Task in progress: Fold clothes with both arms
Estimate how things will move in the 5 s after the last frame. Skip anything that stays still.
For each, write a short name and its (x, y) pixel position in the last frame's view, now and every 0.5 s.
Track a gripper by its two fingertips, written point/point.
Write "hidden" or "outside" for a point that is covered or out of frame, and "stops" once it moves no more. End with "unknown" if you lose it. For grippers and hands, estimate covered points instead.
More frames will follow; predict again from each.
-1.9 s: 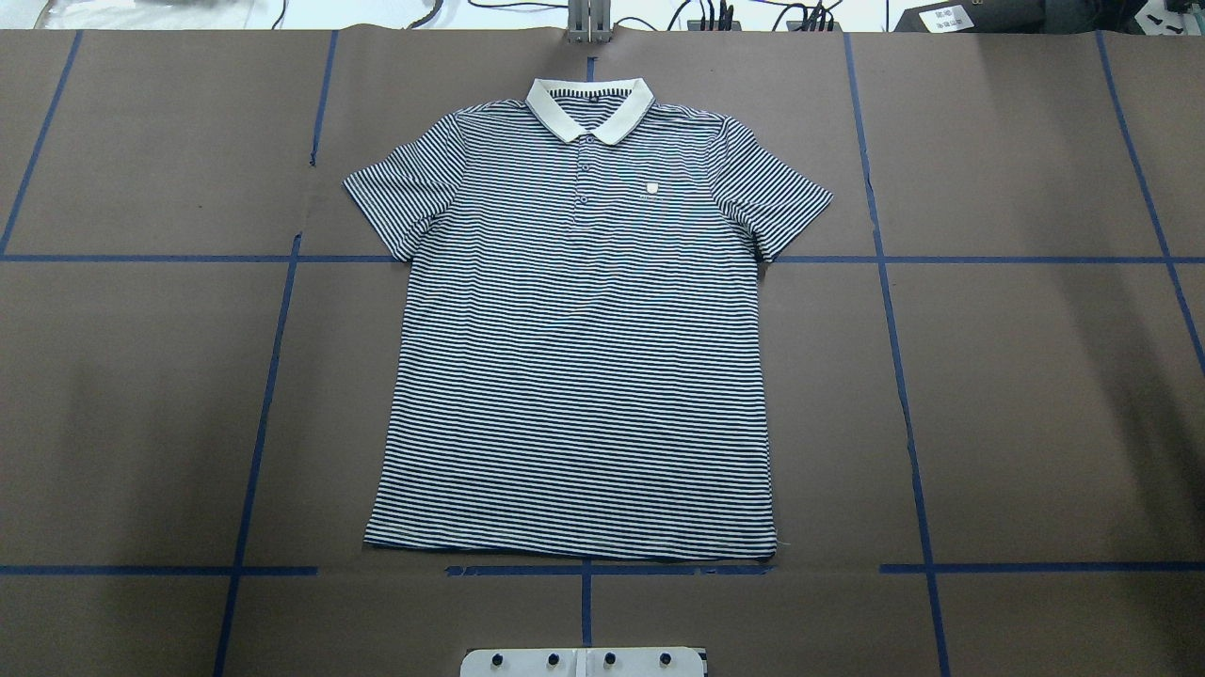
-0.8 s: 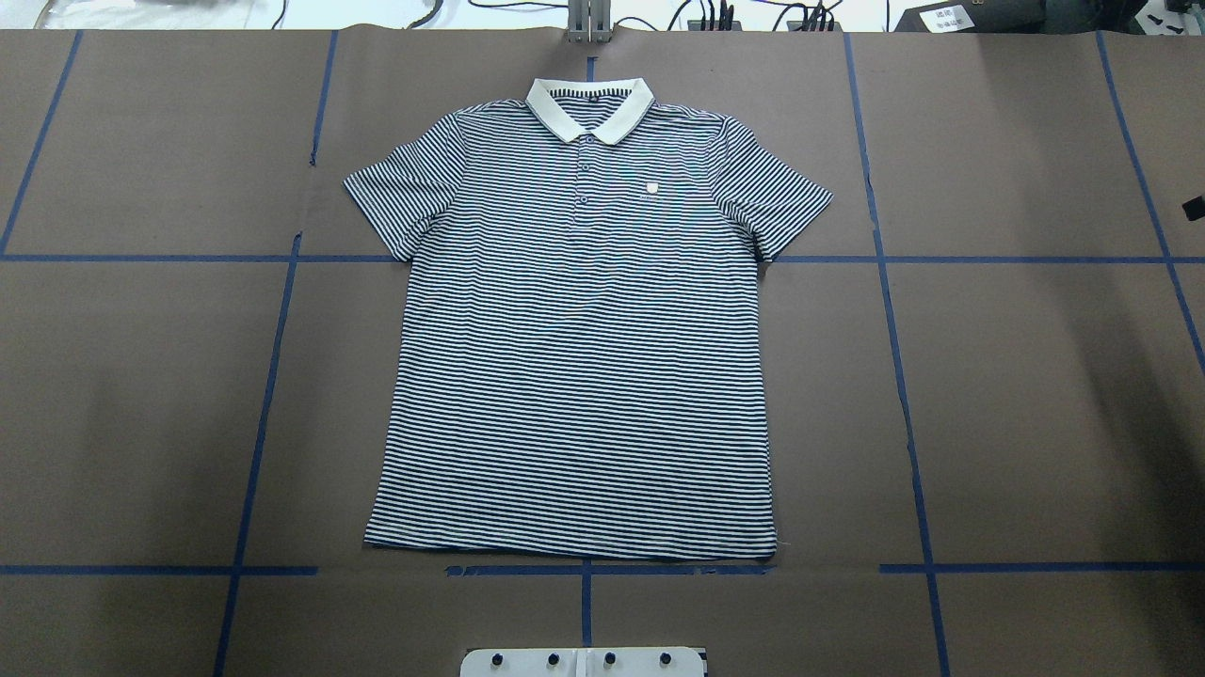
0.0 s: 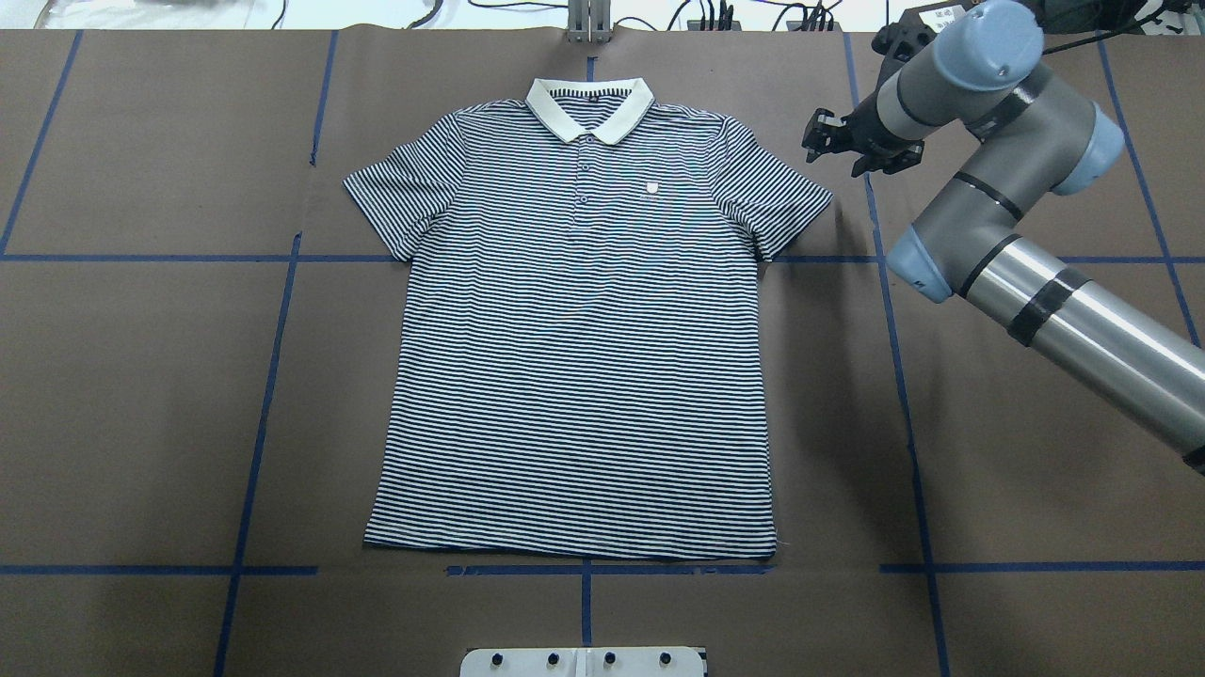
robot's left gripper: outside outside outside outside outside outside outside outside outside (167, 174)/(228, 175) (292, 174)/(351, 172)
robot's right gripper: (810, 158)/(857, 173) (799, 178)/(833, 188) (800, 184)/(829, 192) (809, 188)/(840, 197) (818, 193)/(831, 197) (805, 186)/(805, 186) (694, 186)/(694, 186) (677, 182)/(678, 182) (671, 160)/(693, 168) (712, 104)/(772, 130) (897, 99)/(957, 123)

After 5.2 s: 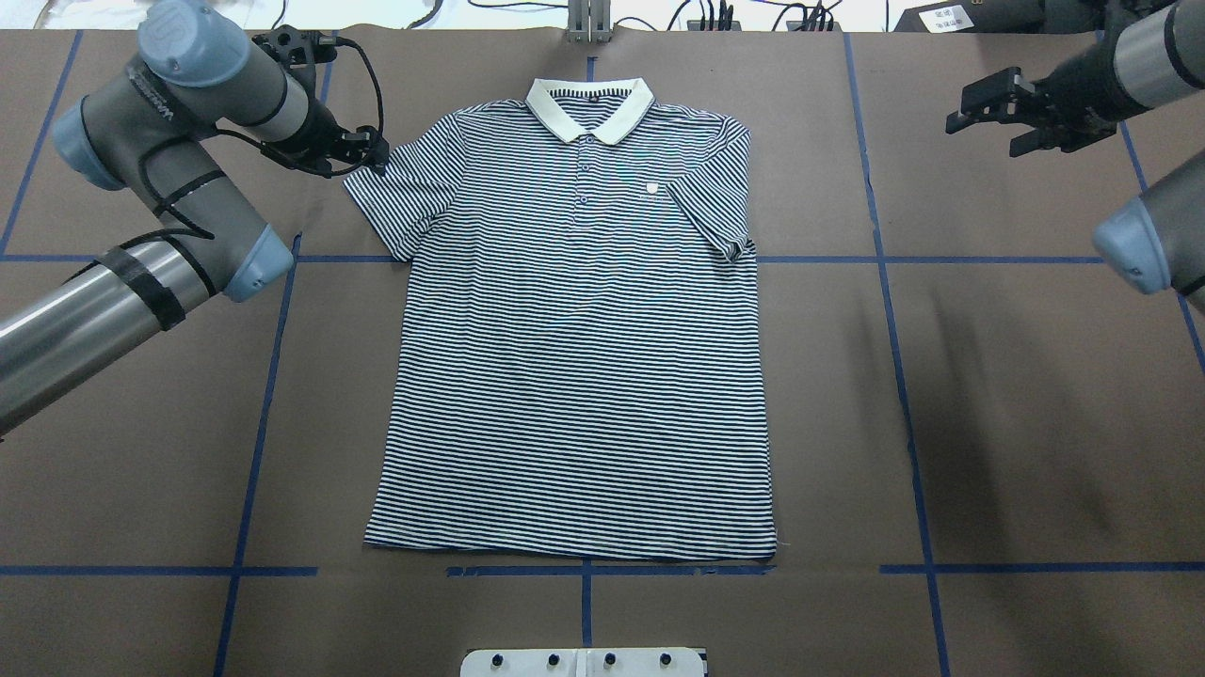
robot's left gripper: (330, 175)/(383, 173) (338, 180)/(380, 180) (336, 183)/(376, 182) (341, 186)/(378, 186) (350, 188)/(368, 188) (375, 171)/(377, 171) (453, 170)/(454, 170) (476, 168)/(477, 168) (442, 181)/(466, 178) (394, 193)/(443, 184) (359, 235)/(408, 226)
robot's right gripper: (947, 128)/(1005, 150) (971, 151)/(1028, 172) (974, 157)/(1031, 177) (977, 160)/(1035, 180) (978, 160)/(1035, 181) (977, 158)/(1034, 179) (972, 155)/(1030, 176) (970, 154)/(1027, 175) (960, 150)/(1018, 171) (848, 159)/(903, 195) (751, 361)/(811, 403)

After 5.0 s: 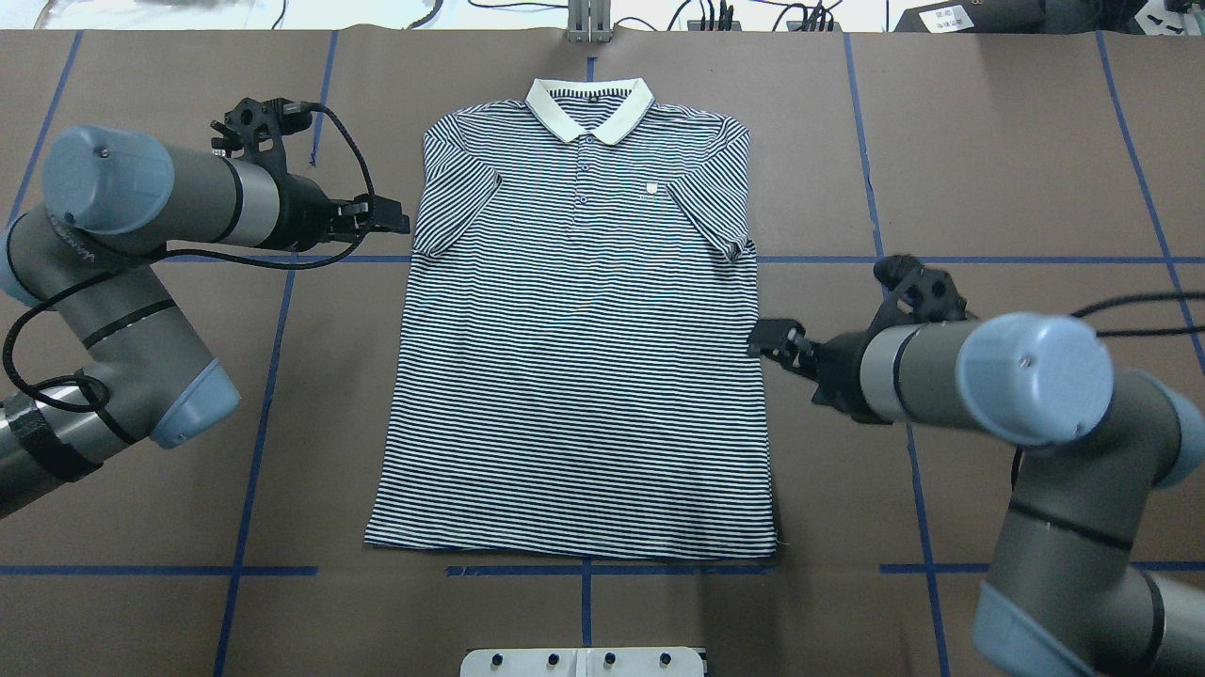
robot's left gripper: (360, 233)/(408, 225) (354, 241)/(403, 232) (354, 240)/(403, 231) (353, 240)/(403, 230) (352, 239)/(402, 230) (361, 243)/(410, 225) (373, 361)/(428, 338) (383, 482)/(440, 461) (366, 524)/(419, 506) (359, 543)/(407, 528) (384, 538)/(388, 537)
robot's right gripper: (753, 349)/(812, 391) (746, 481)/(806, 514) (736, 519)/(793, 551) (739, 526)/(785, 551) (759, 533)/(775, 542) (761, 536)/(762, 537) (756, 526)/(758, 527) stops

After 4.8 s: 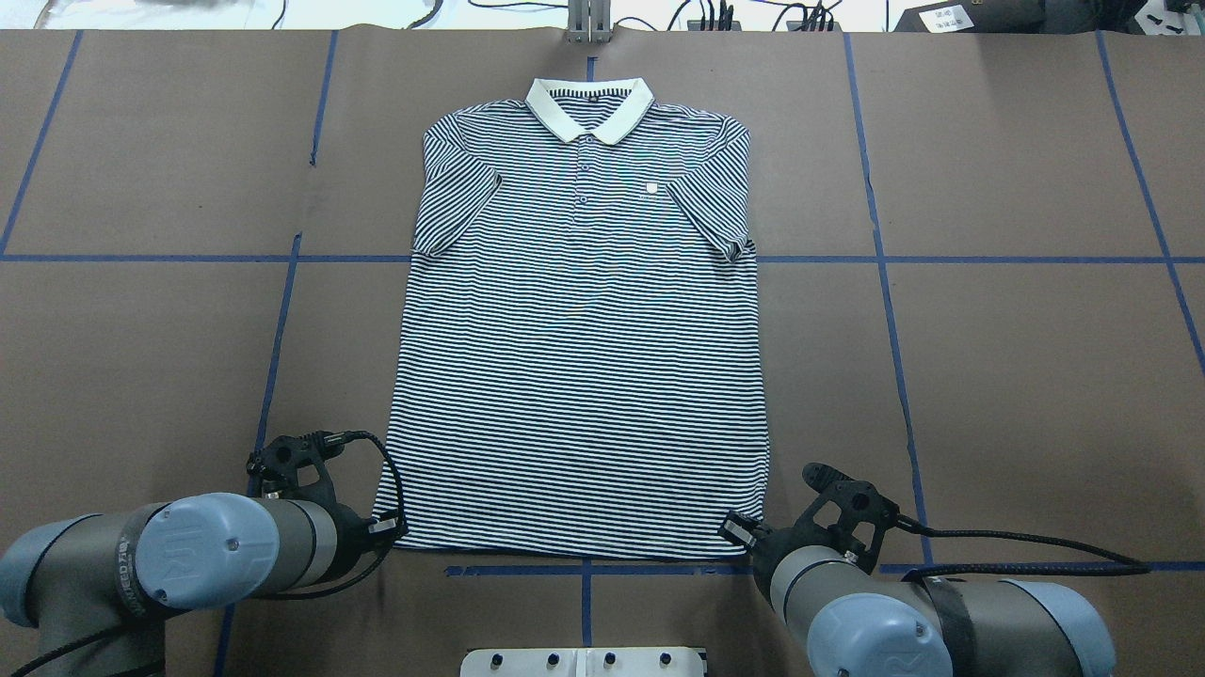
striped polo shirt: (580, 331) (585, 349) (592, 375) (589, 372) (584, 327) (579, 282) (577, 266) stops
robot's left gripper: (371, 542)/(397, 533) (396, 544)/(398, 544) (403, 636)/(405, 635) (406, 572)/(407, 571) (449, 367)/(450, 366) (398, 225)/(399, 224) (393, 175)/(394, 175) (398, 172)/(399, 172) stops
robot's right gripper: (755, 528)/(756, 529) (764, 530)/(765, 531) (801, 577)/(803, 577) (769, 502)/(771, 503) (737, 336)/(738, 337) (757, 228)/(758, 229) (745, 177)/(746, 178) (738, 176)/(739, 177) (728, 171)/(729, 171) (724, 158)/(725, 159) (723, 149)/(724, 149)

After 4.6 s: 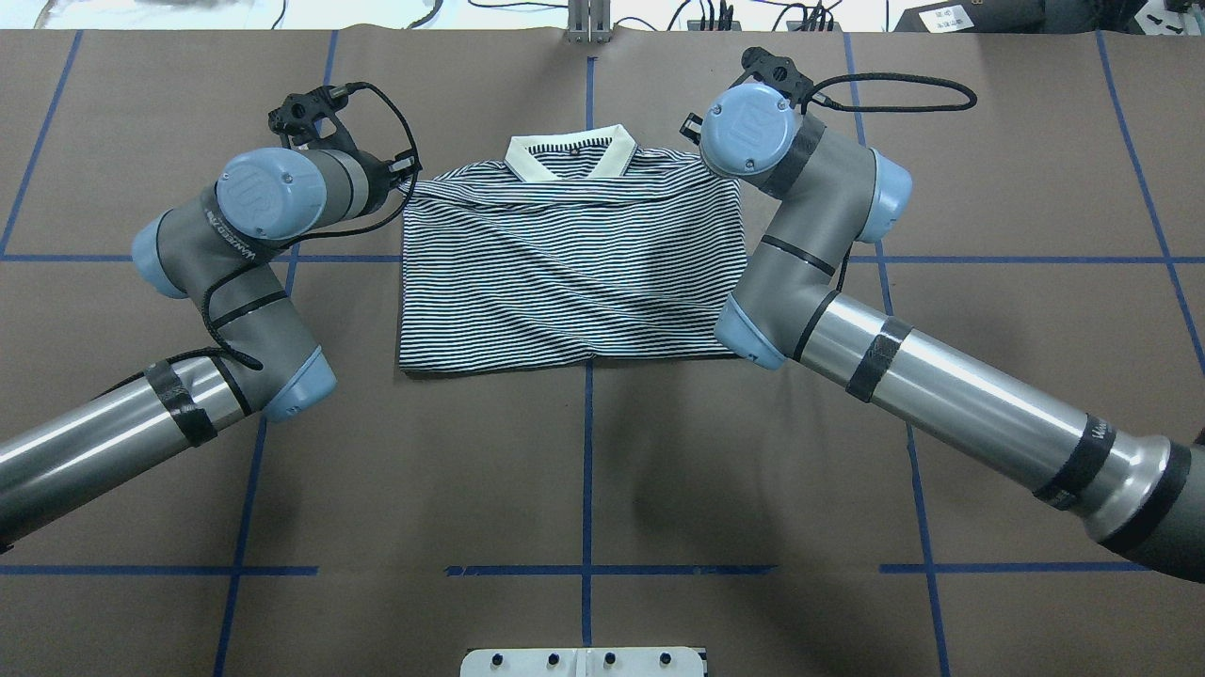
striped polo shirt: (574, 258) (574, 258) (574, 258) (574, 258) (574, 258) (574, 258) (574, 258) (574, 258) (574, 258) (574, 258) (595, 274)
robot's left gripper: (398, 180)/(403, 177) (397, 181)/(404, 178) (397, 180)/(407, 175) (405, 173)/(416, 168) stops
robot's right gripper: (723, 157)/(724, 157) (724, 149)/(725, 149) (725, 152)/(736, 158) (712, 151)/(746, 171) (744, 239)/(783, 262) (747, 298)/(787, 325) (746, 317)/(786, 342) (745, 333)/(778, 354) (746, 341)/(773, 358) (755, 346)/(759, 349) (793, 379)/(794, 379)

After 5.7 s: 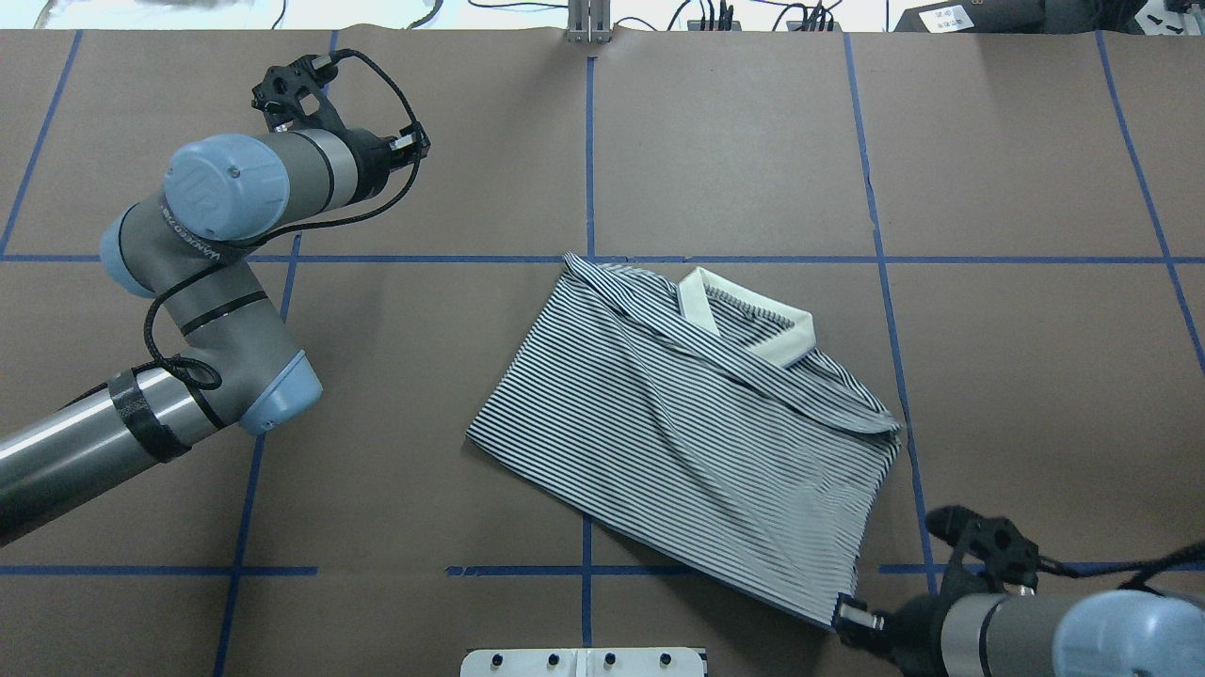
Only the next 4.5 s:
striped polo shirt: (693, 431) (721, 493) (721, 493) (721, 493) (721, 493) (721, 493) (721, 493) (719, 492) (685, 468) (615, 418)
robot's left gripper: (413, 155)/(424, 149) (435, 190)/(445, 183) (473, 344)/(490, 332) (485, 464)/(512, 450) (481, 489)/(515, 472) (481, 487)/(514, 471) (487, 486)/(514, 473) (505, 475)/(506, 475) (453, 412)/(454, 412) (428, 262)/(429, 262)
robot's right gripper: (848, 639)/(849, 639) outside (815, 483)/(882, 526) (814, 372)/(879, 411) stops

